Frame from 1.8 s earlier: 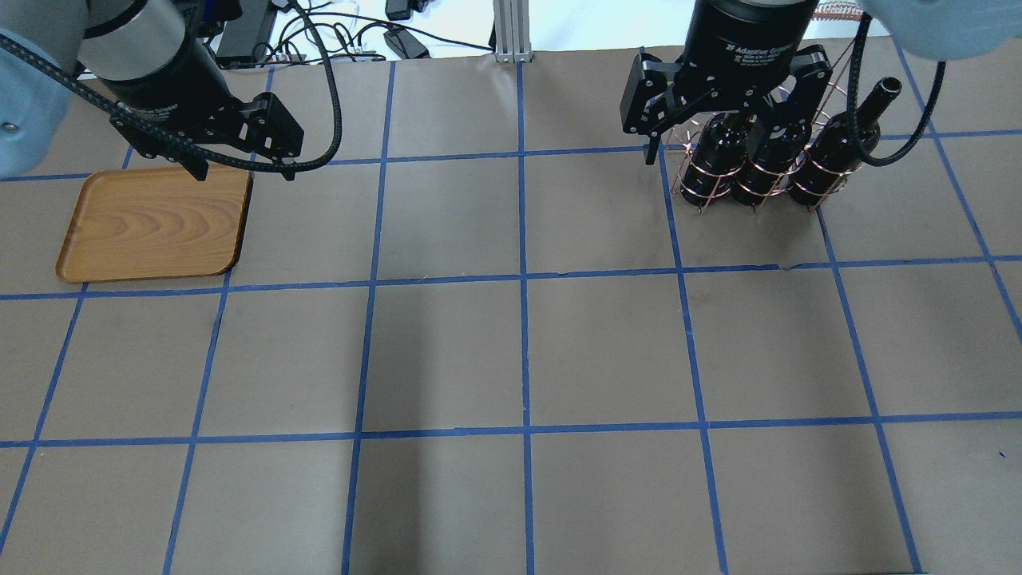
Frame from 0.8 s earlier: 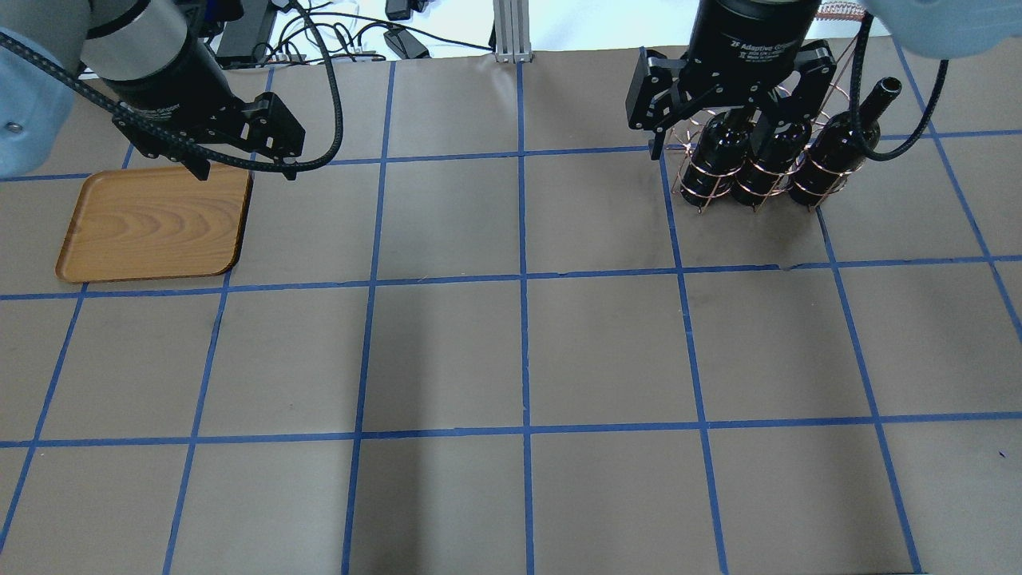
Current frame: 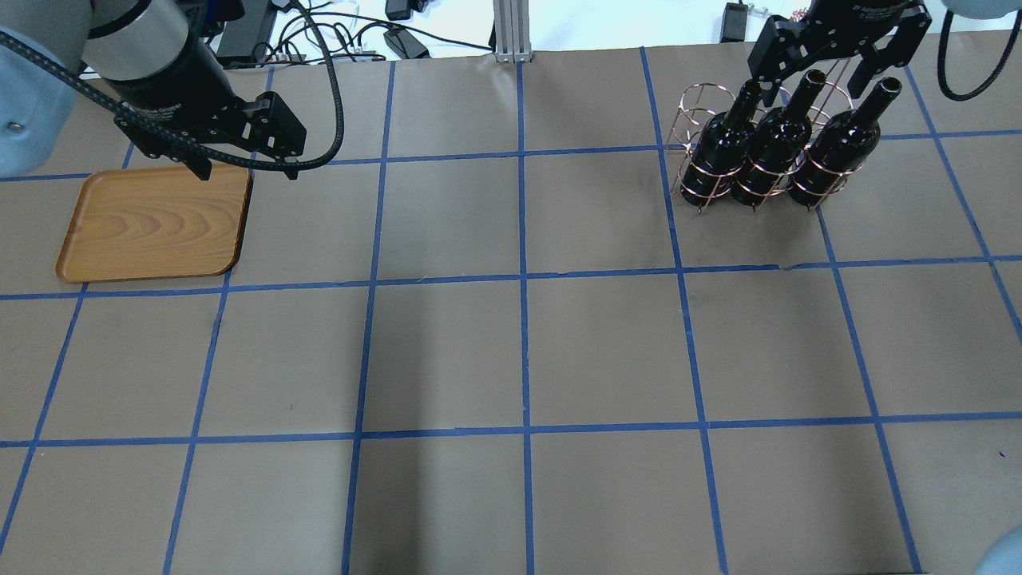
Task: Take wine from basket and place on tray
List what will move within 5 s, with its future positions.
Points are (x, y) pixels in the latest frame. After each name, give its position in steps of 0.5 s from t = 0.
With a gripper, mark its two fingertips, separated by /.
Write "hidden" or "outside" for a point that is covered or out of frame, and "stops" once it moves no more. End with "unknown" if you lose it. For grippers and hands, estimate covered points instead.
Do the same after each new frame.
dark wine bottle: (774, 149) (774, 149) (774, 149) (774, 149) (775, 148) (781, 140) (796, 119) (807, 122) (753, 200) (688, 264) (604, 289)
robot's left gripper: (211, 173)/(291, 172) (211, 173)/(292, 172) (211, 172)/(292, 171) (212, 170)/(292, 169) (212, 167)/(292, 166) (211, 166)/(291, 165) (207, 161)/(288, 160) (205, 157)/(285, 156) (184, 153)/(265, 149) (127, 146)/(207, 136) (91, 145)/(171, 137)
robot's right gripper: (771, 98)/(853, 91) (790, 92)/(864, 86) (785, 95)/(849, 90) (780, 90)/(838, 86) (788, 92)/(824, 90) (799, 82)/(823, 81) (821, 55)/(848, 53) (836, 53)/(867, 50) (772, 129)/(802, 127) (682, 217)/(712, 219) (573, 247)/(601, 251)

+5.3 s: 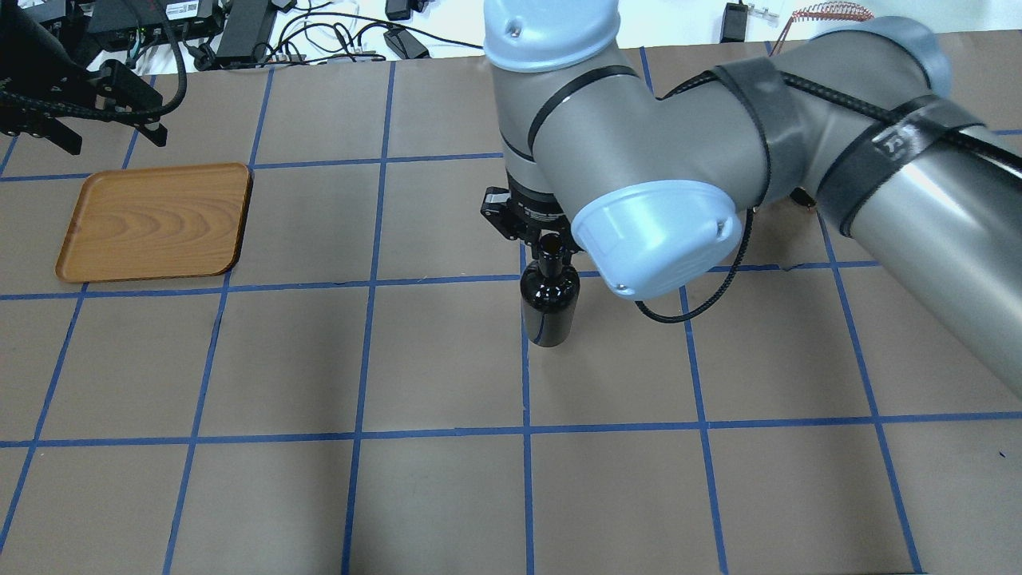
dark wine bottle: (549, 299) (511, 300) (506, 315) (503, 316) (482, 313) (477, 314) (480, 319) stops
robot's left gripper: (75, 146)/(154, 139) (63, 148)/(143, 141) (69, 148)/(148, 142) (75, 150)/(154, 144) (78, 150)/(156, 144) (78, 150)/(156, 144) (79, 151)/(157, 145) (78, 155)/(156, 149) (101, 158)/(178, 154) (218, 149)/(294, 149) (343, 206)/(420, 208)
robot's right gripper: (531, 250)/(557, 255) (499, 253)/(524, 260) (496, 267)/(521, 272) (492, 268)/(517, 274) (467, 267)/(491, 274) (463, 269)/(488, 276) (465, 273)/(492, 280) (447, 260)/(514, 276) (538, 201)/(621, 204) (651, 142)/(740, 137) (653, 135)/(744, 134)

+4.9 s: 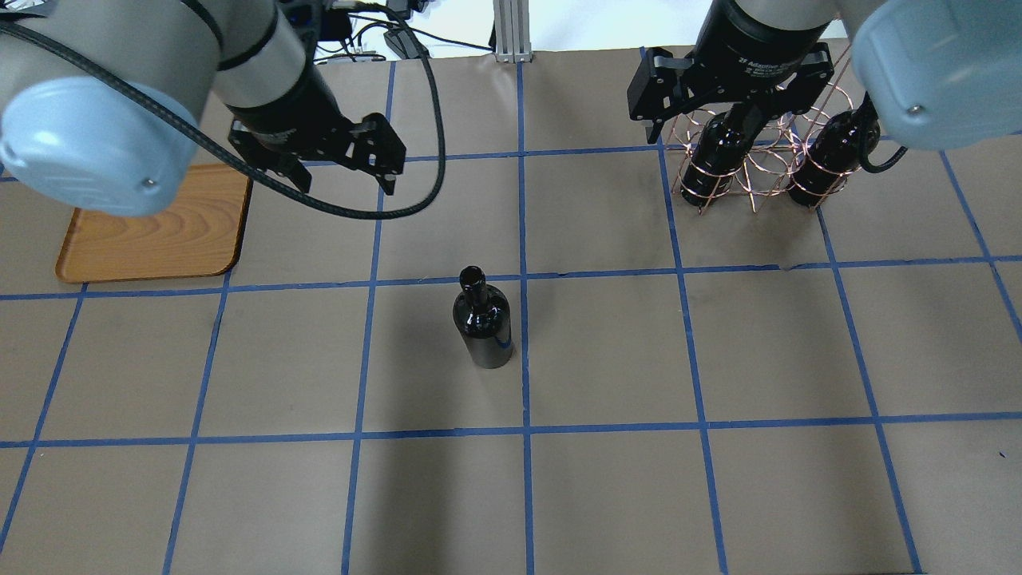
dark wine bottle: (482, 321) (482, 321) (482, 321) (482, 321) (482, 321) (468, 292) (330, 191) (202, 162) (138, 168) (121, 177) (123, 183)
robot's left gripper: (319, 191)/(396, 192) (396, 254)/(472, 262) (424, 274)/(497, 285) (440, 281)/(500, 291) (459, 292)/(485, 296) (439, 253)/(463, 258) (293, 144)/(318, 148) (142, 112)/(165, 116) (68, 124)/(89, 128) (58, 139)/(78, 142) (52, 141)/(80, 145)

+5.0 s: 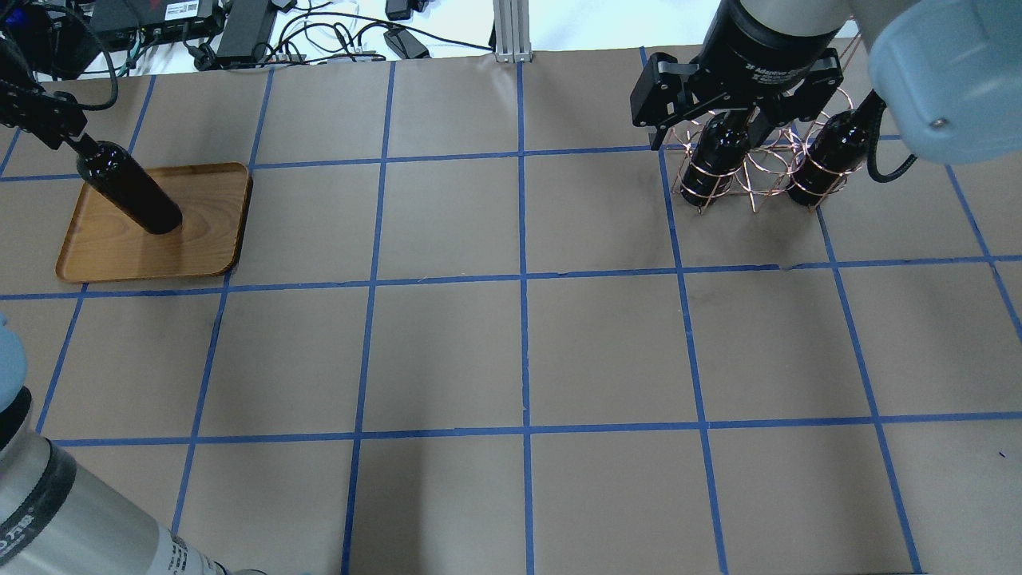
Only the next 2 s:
robot's left gripper: (50, 141)/(79, 145) (13, 114)/(79, 120) (95, 95)/(171, 92) (203, 99)/(284, 95) (230, 137)/(314, 135)

